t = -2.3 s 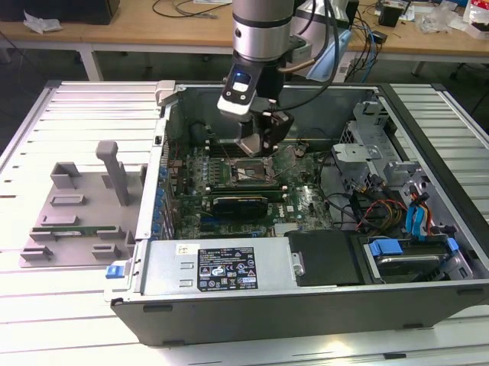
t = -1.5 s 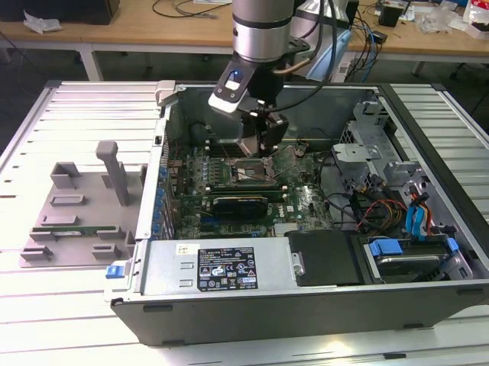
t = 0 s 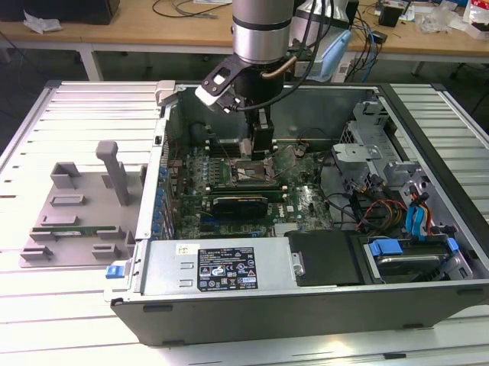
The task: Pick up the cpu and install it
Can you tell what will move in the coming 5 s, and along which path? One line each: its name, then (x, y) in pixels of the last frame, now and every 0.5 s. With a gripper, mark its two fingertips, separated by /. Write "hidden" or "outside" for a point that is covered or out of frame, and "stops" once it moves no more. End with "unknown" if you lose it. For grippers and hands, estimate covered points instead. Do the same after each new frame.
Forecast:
square silver CPU chip: (251, 148) (251, 151) (252, 154) (253, 155) (254, 157) (255, 158) (255, 160) (254, 161) (253, 162) stops
gripper: (257, 159)/(254, 143) (257, 162)/(253, 145) (256, 164)/(253, 147) (257, 166)/(255, 149) (261, 167)/(258, 150) (261, 168)/(257, 152) (260, 170)/(256, 154) (260, 171)/(256, 155) (259, 171)/(255, 155) (256, 173)/(252, 157) (256, 174)/(252, 158)

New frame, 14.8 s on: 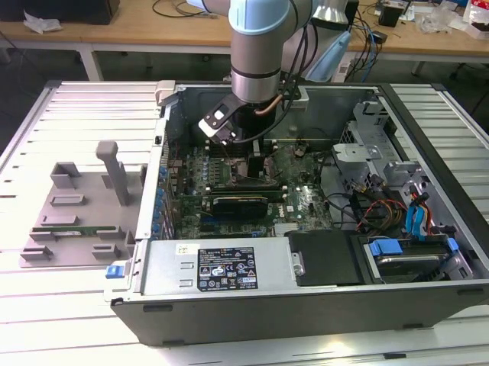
gripper: (253, 177)/(251, 162) (252, 171)/(252, 168) (252, 170)/(252, 170) (251, 171)/(251, 170) (251, 171)/(251, 171) (251, 170)/(251, 170) (251, 167)/(251, 167) (252, 160)/(252, 160) (253, 155)/(253, 155) stops

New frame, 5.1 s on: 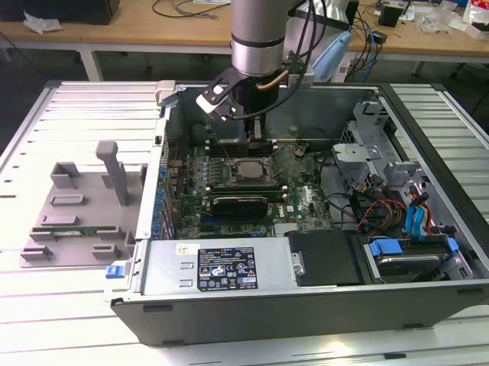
gripper: (253, 154)/(253, 154) (253, 154)/(253, 154) (253, 154)/(253, 153) (253, 151)/(253, 151) (253, 149)/(253, 149) (254, 146)/(254, 146) (254, 146)/(254, 146) (255, 146)/(255, 145) (258, 146)/(258, 145) (261, 146)/(261, 145) (263, 146)/(263, 145)

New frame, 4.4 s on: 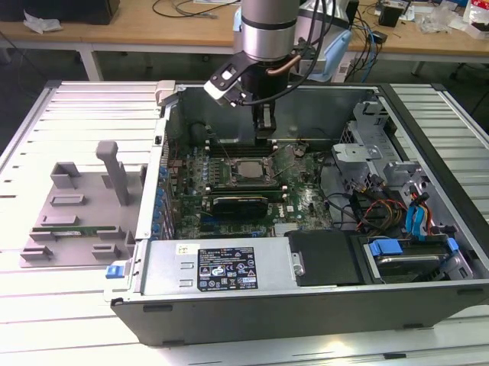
gripper: (260, 146)/(260, 145) (262, 146)/(262, 145) (266, 145)/(266, 145) (273, 145)/(273, 145) (279, 145)/(279, 145) (285, 145)/(285, 145) (294, 145)/(294, 145) (300, 145)/(299, 145) (300, 145)/(300, 145) (302, 146)/(302, 146) (303, 150)/(303, 150)

